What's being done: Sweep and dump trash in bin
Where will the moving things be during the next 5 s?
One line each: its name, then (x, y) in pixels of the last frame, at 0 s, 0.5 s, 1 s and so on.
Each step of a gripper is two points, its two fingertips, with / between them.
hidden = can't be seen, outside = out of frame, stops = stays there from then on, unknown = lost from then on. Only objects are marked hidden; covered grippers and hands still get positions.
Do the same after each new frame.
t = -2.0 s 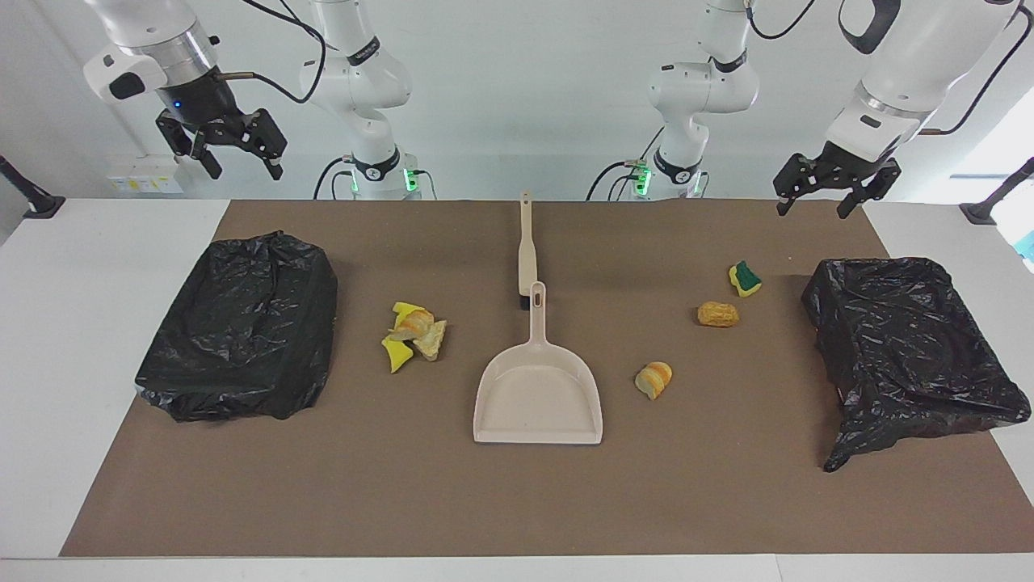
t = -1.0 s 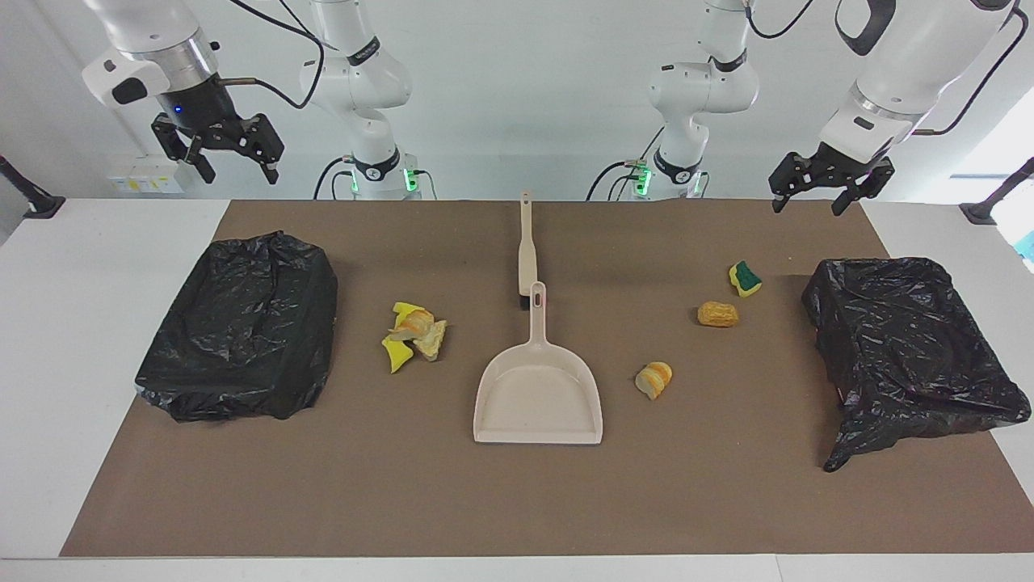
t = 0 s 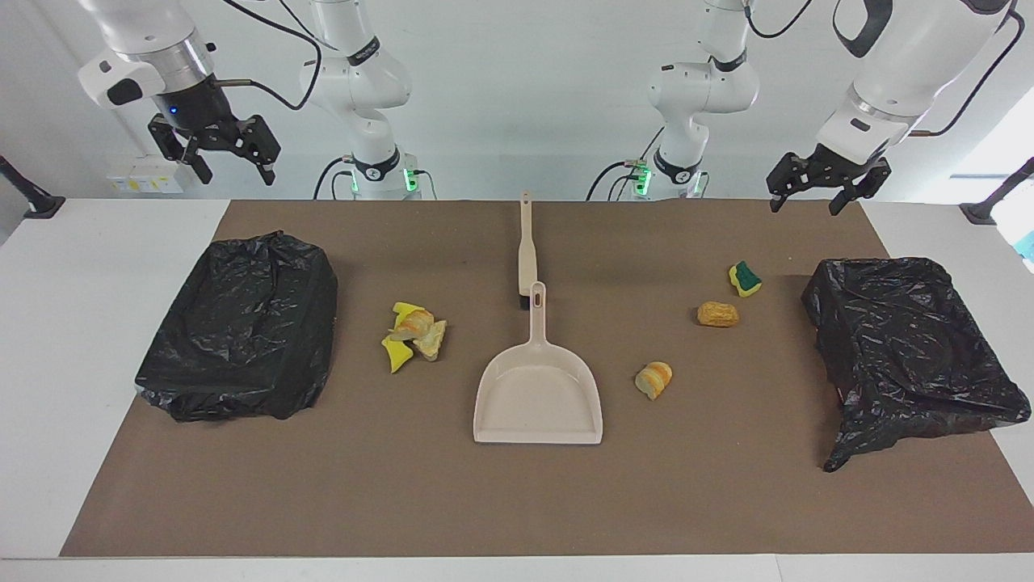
beige hand brush: (527, 254) (527, 254) (527, 254) (527, 254) (527, 254) (527, 254) (535, 255) (583, 259) (667, 270) (753, 260) (758, 254)
robot's left gripper: (777, 208)/(832, 210) (728, 212)/(781, 217) (621, 229)/(669, 234) (540, 226)/(583, 230) (511, 228)/(550, 231) (510, 223)/(542, 224) (528, 229)/(539, 229) (566, 224)/(576, 222) (636, 238)/(646, 232) (713, 241)/(722, 232) (722, 229)/(731, 222)
robot's right gripper: (211, 180)/(269, 181) (215, 180)/(273, 182) (223, 186)/(281, 187) (226, 188)/(283, 189) (232, 191)/(288, 192) (232, 190)/(288, 191) (232, 190)/(288, 190) (253, 192)/(309, 193) (352, 251)/(406, 256) (450, 306)/(500, 311) (515, 325)/(560, 327)

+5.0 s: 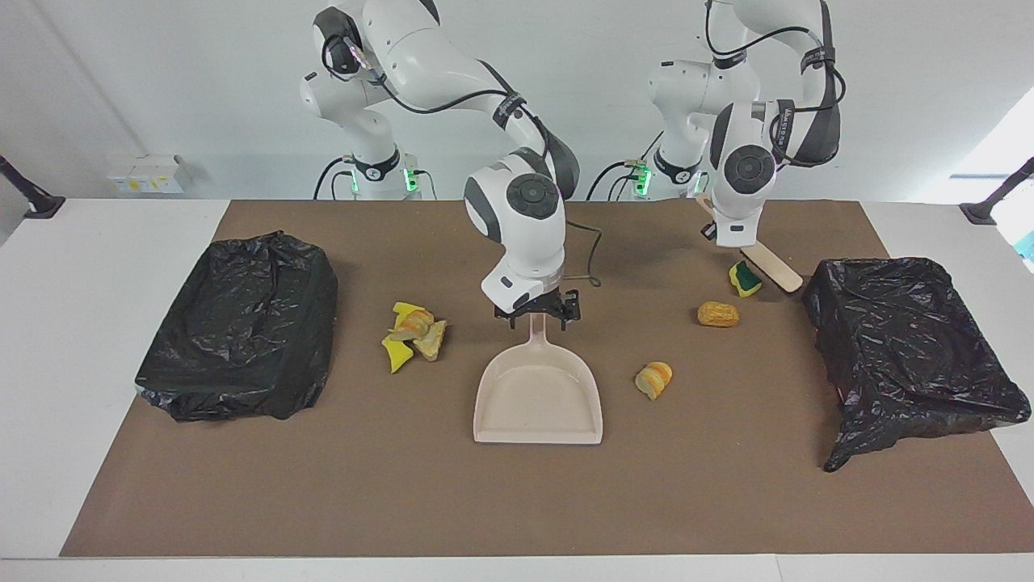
beige dustpan: (538, 385) (538, 385) (549, 390) (532, 372) (527, 341) (556, 338) stops
beige hand brush: (758, 254) (732, 268) (718, 291) (734, 293) (745, 301) (732, 315) (672, 313) (605, 294) (609, 291) (661, 329) (635, 330)
green and yellow sponge piece: (745, 278) (724, 288) (701, 313) (701, 315) (706, 317) (695, 327) (650, 329) (584, 312) (584, 315) (601, 310) (590, 309)
brown oblong bread roll: (717, 314) (717, 314) (706, 339) (703, 346) (703, 346) (696, 354) (665, 363) (635, 367) (635, 367) (634, 366) (604, 350)
orange striped croissant piece: (653, 380) (653, 380) (653, 380) (653, 380) (653, 380) (653, 380) (642, 386) (624, 393) (624, 393) (624, 393) (594, 378)
robot's left gripper: (722, 229)/(731, 222) (705, 242)/(714, 235) (686, 260)/(695, 256) (709, 258)/(720, 254) (727, 262)/(739, 261) (714, 280)/(725, 279) (661, 277)/(672, 277) (591, 254)/(601, 254) (598, 249)/(609, 249) (644, 292)/(655, 292) (640, 309)/(651, 311)
robot's right gripper: (515, 325)/(560, 327) (516, 321)/(554, 322) (531, 318)/(546, 317) (473, 304)/(487, 296) (454, 305)/(461, 293) (486, 311)/(492, 299) (495, 306)/(500, 294) stops

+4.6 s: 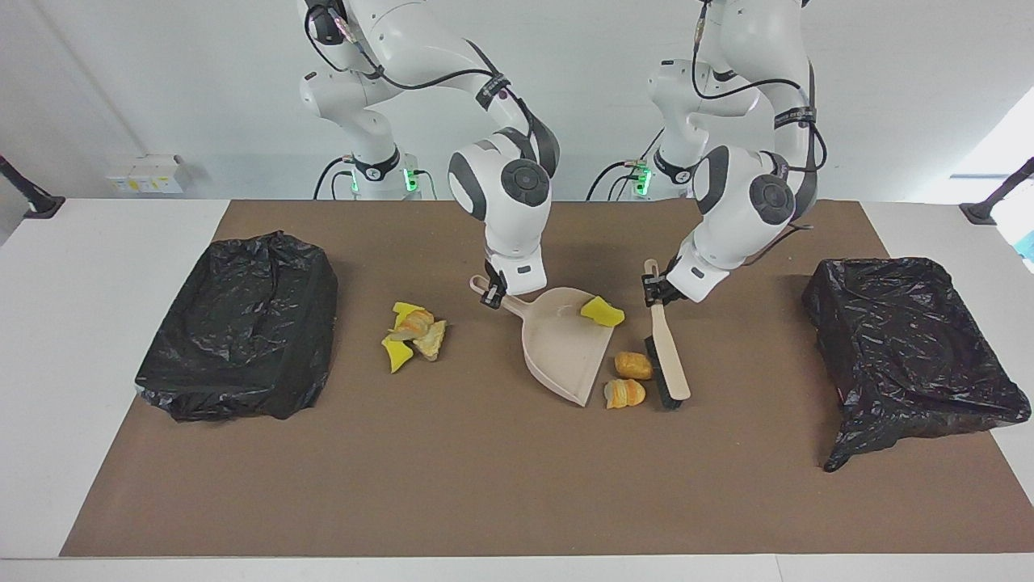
beige dustpan: (561, 339) (561, 340) (562, 341) (562, 341) (520, 336) (390, 308) (257, 276) (226, 276) (200, 276) (192, 272) (201, 260)
beige hand brush: (664, 339) (624, 326) (583, 312) (638, 335) (667, 338) (632, 309) (595, 275) (588, 267) (583, 260) stops
green and yellow sponge piece: (601, 310) (585, 308) (569, 306) (591, 312) (556, 307) (429, 275) (297, 244) (264, 244) (235, 245) (231, 260) (243, 255)
brown oblong bread roll: (633, 365) (592, 344) (551, 323) (553, 323) (511, 317) (384, 287) (254, 257) (251, 271) (259, 285) (277, 288) (276, 288)
orange striped croissant piece: (624, 393) (582, 372) (541, 351) (543, 351) (493, 346) (366, 319) (234, 291) (239, 304) (256, 316) (278, 320) (278, 320)
robot's left gripper: (649, 304)/(660, 304) (623, 299)/(635, 302) (591, 270)/(602, 274) (635, 293)/(647, 295) (655, 299)/(666, 300) (615, 280)/(626, 278) (578, 242)/(588, 240) (569, 235)/(583, 234) (598, 253)/(638, 250) (666, 263)/(711, 261) (748, 244)/(798, 245)
robot's right gripper: (494, 305)/(501, 294) (494, 305)/(501, 294) (494, 305)/(501, 294) (494, 305)/(501, 294) (447, 291)/(457, 280) (323, 262)/(335, 250) (167, 236)/(179, 223) (102, 241)/(112, 227) (105, 252)/(110, 236) (105, 248)/(107, 231) (128, 216)/(131, 198)

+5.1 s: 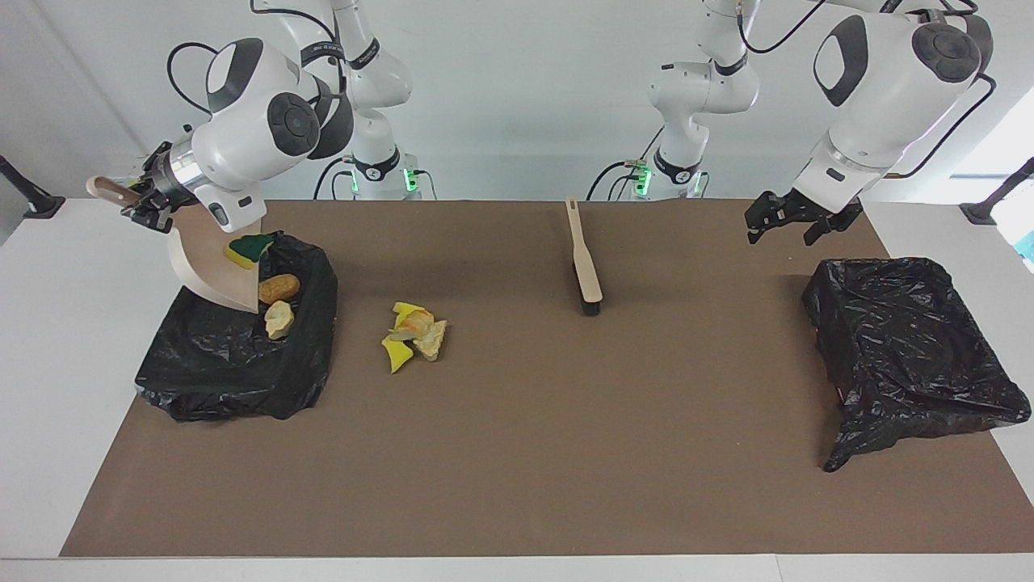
beige dustpan: (205, 255) (192, 262) (182, 268) (202, 248) (258, 225) (358, 253) (443, 307) (520, 364) (588, 412) (592, 416) (594, 421)
green and yellow sponge piece: (249, 251) (228, 260) (224, 280) (234, 295) stops
robot's left gripper: (754, 240)/(806, 241) (775, 241)/(829, 243) (786, 233)/(840, 234) (785, 233)/(840, 234) (785, 233)/(840, 234) (785, 233)/(840, 234) (785, 233)/(840, 234) (785, 232)/(839, 234) (785, 232)/(839, 234) (782, 232)/(836, 234) (759, 241)/(811, 244)
robot's right gripper: (127, 213)/(131, 195) (115, 221)/(119, 203) (115, 219)/(121, 202) (150, 192)/(159, 178) (180, 138)/(194, 127) (305, 176)/(321, 170) (402, 223)/(420, 221) (516, 292)/(533, 289) (569, 338)/(585, 336) (573, 348)/(588, 346) (561, 322)/(604, 317)

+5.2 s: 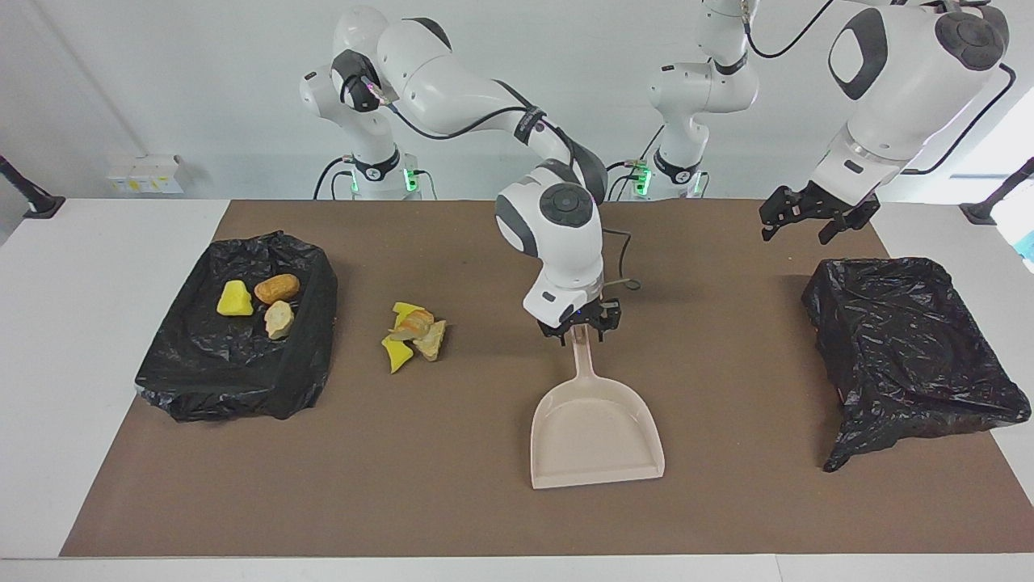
beige dustpan: (595, 424) (595, 424) (595, 424) (595, 424) (596, 422) (595, 424) (606, 429) (604, 413) (597, 383) (578, 357) (543, 328)
beige hand brush: hidden (583, 260) (583, 260) (583, 260) (583, 260) (574, 259) (516, 259) (425, 279) (361, 301) (397, 314) (453, 316)
yellow sponge piece with green backing: (407, 314) (407, 314) (407, 314) (407, 314) (407, 314) (407, 314) (407, 314) (407, 314) (408, 314) (423, 313) (471, 312)
yellow sponge wedge: (397, 352) (397, 352) (397, 352) (397, 352) (397, 352) (397, 352) (397, 352) (397, 352) (399, 353) (419, 353) (478, 351)
orange crusted bread piece: (414, 325) (414, 325) (414, 325) (414, 325) (414, 325) (414, 325) (414, 325) (414, 325) (414, 325) (429, 324) (477, 320)
pale bread chunk: (430, 339) (430, 339) (430, 339) (430, 339) (430, 339) (430, 339) (430, 339) (430, 339) (430, 339) (444, 338) (496, 332)
robot's left gripper: (731, 248)/(781, 252) (705, 254)/(754, 259) (672, 286)/(721, 290) (599, 339)/(647, 339) (567, 359)/(612, 355) (567, 359)/(603, 355) (585, 362)/(600, 360) (621, 343)/(636, 348) (652, 326)/(663, 336) (628, 321)/(635, 332) (597, 301)/(601, 312)
robot's right gripper: (552, 286)/(602, 279) (559, 237)/(601, 226) (553, 232)/(590, 222) (556, 233)/(587, 224) (567, 233)/(577, 230) (557, 231)/(567, 229) (501, 217)/(513, 215) (402, 243)/(414, 242) (353, 254)/(366, 255) (393, 273)/(405, 273) (449, 277)/(460, 277)

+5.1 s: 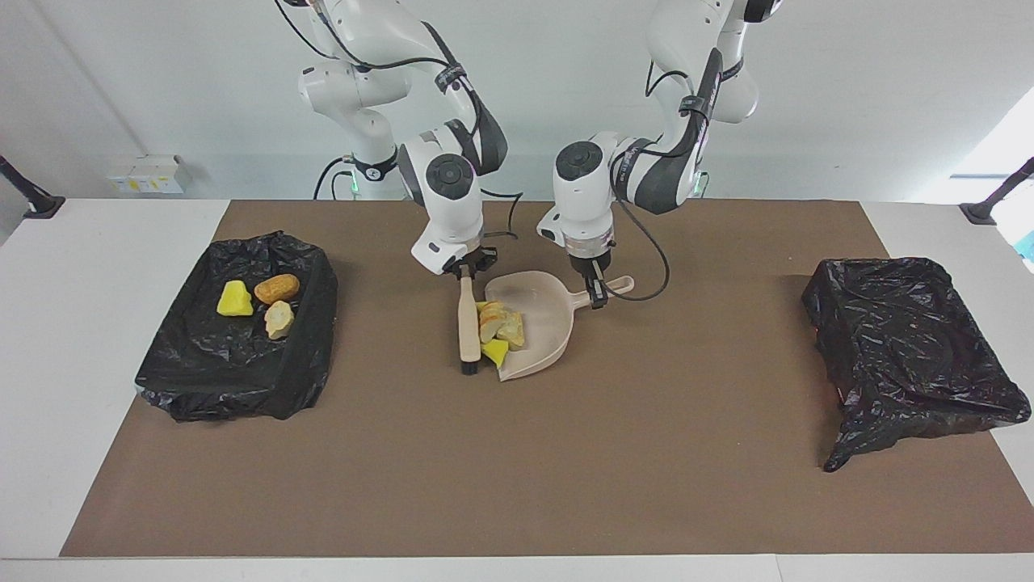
beige dustpan: (533, 320) (530, 319) (548, 327) (582, 330) (682, 314) (738, 307) (831, 296) (889, 297) (947, 300) (983, 291) (1000, 278)
beige hand brush: (469, 317) (508, 307) (477, 278) (485, 233) (535, 254) stops
yellow sponge piece with green backing: (485, 312) (520, 305) (507, 320) (540, 325) (649, 310) (721, 304) (814, 294) (870, 297) (893, 317) (876, 338) (871, 339)
yellow sponge wedge: (494, 351) (528, 340) (523, 356) (561, 362) (670, 351) (742, 343) (842, 332) (901, 332) (931, 347) (921, 370) (916, 378)
orange crusted bread piece: (491, 318) (535, 309) (522, 310) (559, 318) (666, 306) (737, 307) (837, 297) (888, 292) (906, 303) (877, 316) (860, 312)
pale bread chunk: (511, 330) (543, 324) (549, 333) (590, 339) (693, 331) (755, 328) (853, 316) (913, 311) (941, 314) (914, 333) (897, 343)
robot's left gripper: (593, 297)/(597, 308) (588, 305)/(591, 316) (616, 317)/(619, 329) (664, 315)/(668, 328) (751, 309)/(757, 323) (819, 302)/(827, 315) (906, 283)/(916, 296) (1007, 268)/(1020, 281) outside outside outside
robot's right gripper: (462, 277)/(473, 276) (504, 265)/(515, 263) (455, 214)/(468, 211) (492, 198)/(503, 196) (526, 220)/(537, 219) (534, 225)/(544, 225) (530, 226)/(549, 226) (512, 244)/(555, 243) (449, 272)/(496, 277) (358, 264)/(410, 270) (260, 215)/(315, 222)

